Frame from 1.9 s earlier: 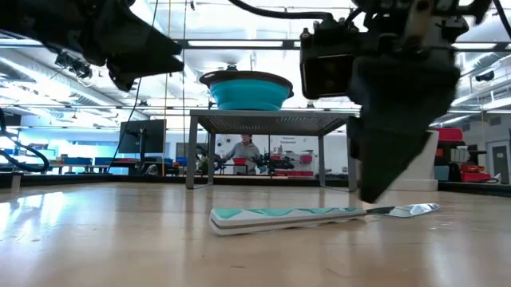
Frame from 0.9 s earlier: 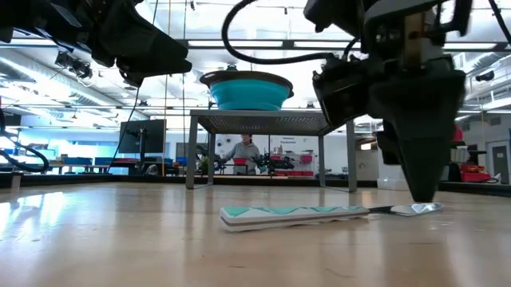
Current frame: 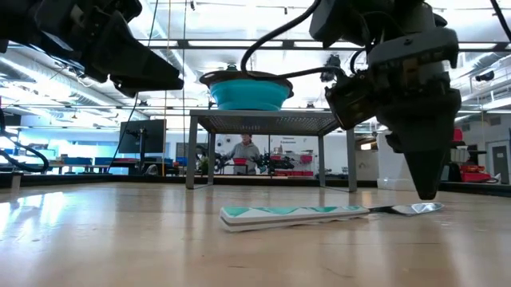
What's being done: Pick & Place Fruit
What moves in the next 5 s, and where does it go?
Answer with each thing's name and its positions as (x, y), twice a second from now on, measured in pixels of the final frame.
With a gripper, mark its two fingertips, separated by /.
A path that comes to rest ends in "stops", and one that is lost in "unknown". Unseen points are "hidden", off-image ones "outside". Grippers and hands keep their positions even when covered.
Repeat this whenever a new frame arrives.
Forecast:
knife with white and green handle: (327, 216) (329, 213) (331, 210) (354, 207) (377, 204) (377, 204) (378, 204) (378, 203) (373, 182) (360, 130) (347, 78)
robot's left gripper: (182, 84)/(178, 74) (187, 79)/(183, 69) (185, 83)/(181, 73) (185, 82)/(181, 73) (180, 92)/(175, 84) (178, 83)/(171, 73) (178, 84)/(172, 74) (178, 85)/(172, 74) (177, 84)/(171, 74) (177, 86)/(170, 75) (175, 89)/(168, 78)
robot's right gripper: (427, 193)/(428, 198) (426, 192)/(428, 198) (424, 207)/(427, 210) (337, 191)/(339, 189) (348, 164)/(351, 168) (359, 197)/(365, 194) (355, 204)/(361, 198) (370, 224)/(374, 220) (372, 221)/(374, 220) (364, 154)/(365, 155) (342, 39)/(343, 42)

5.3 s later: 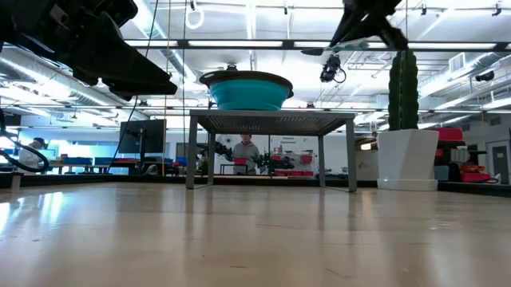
knife with white and green handle: (339, 47) (331, 68) (322, 90) (316, 107) stops
robot's left gripper: (175, 89)/(168, 78) (180, 84)/(174, 74) (181, 80)/(175, 70) (181, 82)/(174, 72) (181, 82)/(174, 72) (180, 83)/(174, 73) (182, 84)/(177, 76) (190, 90)/(193, 82) (191, 120)/(196, 119) (190, 133)/(197, 133) (191, 136)/(198, 136)
robot's right gripper: (333, 48)/(336, 51) (317, 69)/(320, 72) (307, 101)/(310, 104) (306, 110)/(309, 113) (308, 113)/(312, 115) (304, 110)/(309, 114) (306, 71)/(310, 76) (312, 54)/(315, 59) (326, 12)/(326, 20) (331, 11)/(330, 19) (327, 28)/(327, 36)

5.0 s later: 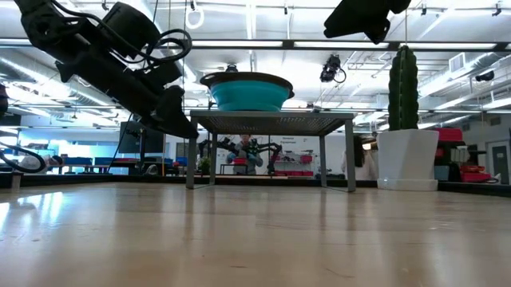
robot's left gripper: (191, 136)/(198, 136) (189, 126)/(194, 123) (186, 89)/(186, 81) (183, 88)/(182, 79) (186, 84)/(185, 75) (196, 54)/(195, 42) (198, 24)/(198, 19) (162, 25)/(162, 25) (131, 36)/(131, 36) (127, 35)/(127, 34) (127, 45)/(127, 45)
robot's right gripper: (327, 28)/(327, 36) (332, 24)/(331, 31) (317, 14)/(315, 20) outside outside outside outside outside (397, 15)/(397, 15) (410, 36)/(410, 36) (400, 55)/(400, 55)

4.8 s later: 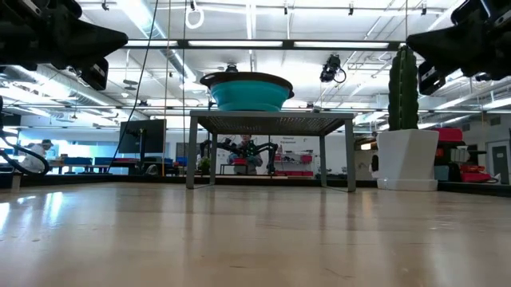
robot's left gripper: (127, 38)/(127, 38) (127, 54)/(126, 53) (127, 48)/(126, 47) (130, 31)/(130, 31) (141, 67)/(141, 67) (133, 103)/(133, 103) (127, 107)/(127, 107) (134, 93)/(133, 93) (139, 91)/(138, 90) stops
robot's right gripper: (408, 40)/(408, 40) (403, 69)/(403, 69) (404, 77)/(404, 77) (404, 70)/(404, 70) (401, 75)/(401, 75) (396, 82)/(396, 82) (399, 98)/(399, 98) stops

